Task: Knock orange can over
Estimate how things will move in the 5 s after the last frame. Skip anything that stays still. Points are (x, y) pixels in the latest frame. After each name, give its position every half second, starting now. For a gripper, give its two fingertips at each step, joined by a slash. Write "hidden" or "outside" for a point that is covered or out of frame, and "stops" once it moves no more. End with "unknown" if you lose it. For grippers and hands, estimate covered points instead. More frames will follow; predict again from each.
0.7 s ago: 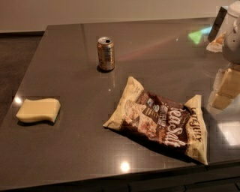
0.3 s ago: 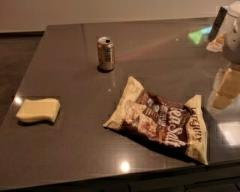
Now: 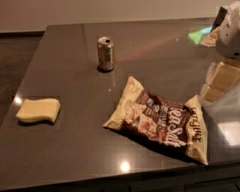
robot gripper: (204, 104)/(202, 44) (177, 87)/(178, 36) (154, 76)/(159, 33) (136, 70)/(144, 32) (124, 67)/(137, 33) (114, 65)/(129, 34) (105, 65)/(122, 35) (99, 64)/(115, 37) (97, 62)/(112, 38) (101, 57)/(106, 47) (103, 55)/(108, 45)

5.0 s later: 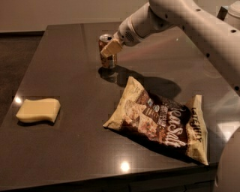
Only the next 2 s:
orange can: (108, 51) (111, 49) (113, 51) (115, 57) (117, 62)
robot gripper: (103, 55)/(108, 45) (107, 52)/(112, 42) (110, 56)/(114, 45) (113, 62)/(117, 51) (117, 68)/(119, 57)

